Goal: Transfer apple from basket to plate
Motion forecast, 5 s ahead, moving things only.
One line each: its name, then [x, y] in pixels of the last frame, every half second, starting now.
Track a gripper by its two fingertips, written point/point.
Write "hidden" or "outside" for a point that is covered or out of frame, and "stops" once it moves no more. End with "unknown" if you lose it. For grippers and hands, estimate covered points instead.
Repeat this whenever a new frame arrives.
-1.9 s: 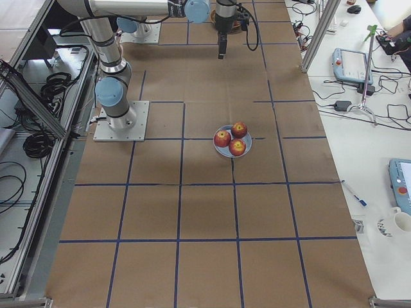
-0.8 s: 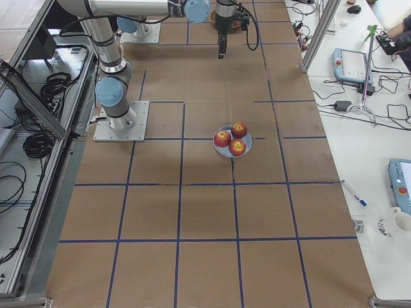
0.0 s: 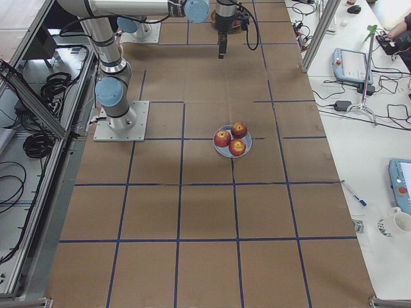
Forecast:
robot's left gripper: outside/[219, 7] outside/[220, 6] outside/[228, 7] [231, 7]/[231, 14] [233, 12]/[232, 20] [233, 17]/[231, 24] [233, 20]/[229, 27] [234, 21]/[229, 27] [235, 21]/[231, 25] [239, 13]/[236, 17] [236, 26]/[235, 31]

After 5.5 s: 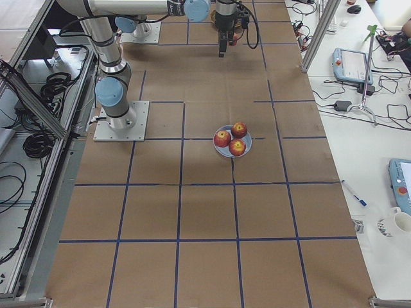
red-yellow apple: [231, 40] [224, 59] [225, 65] stops
robot's left gripper: [228, 48]/[227, 54] [224, 63]/[224, 69] [225, 66]/[225, 72] [226, 62]/[226, 71] [236, 37]/[236, 46] [231, 5]/[231, 14] outside outside outside stops
robot's right gripper: [221, 44]/[221, 57] [221, 44]/[221, 57] [221, 44]/[221, 57] [221, 44]/[221, 57] [220, 44]/[221, 57] [221, 44]/[222, 57] [224, 39]/[224, 51] [227, 34]/[226, 44] [230, 45]/[230, 55] [229, 58]/[229, 69] [225, 64]/[225, 74]

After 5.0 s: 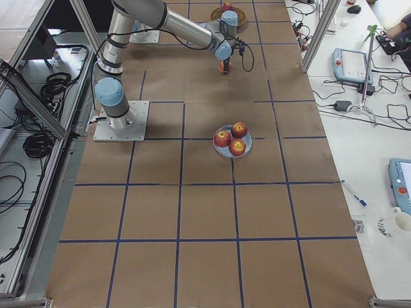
red-yellow apple: [225, 67] [226, 66] [228, 70] [231, 78] [233, 85] [234, 102] [235, 120] [235, 130] stops
robot's right gripper: [225, 64]/[225, 74] [224, 65]/[224, 72] [230, 59]/[230, 65] [235, 60]/[235, 67] [231, 87]/[232, 96] [231, 114]/[232, 123] [235, 126]/[236, 135] [232, 129]/[233, 138] [234, 122]/[236, 137] [233, 97]/[235, 113] [222, 61]/[224, 74]

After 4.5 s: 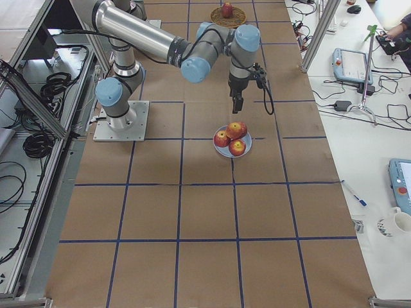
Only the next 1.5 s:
robot's right gripper: [233, 97]/[235, 113] [222, 61]/[224, 74] [216, 49]/[218, 61] [215, 48]/[217, 61]

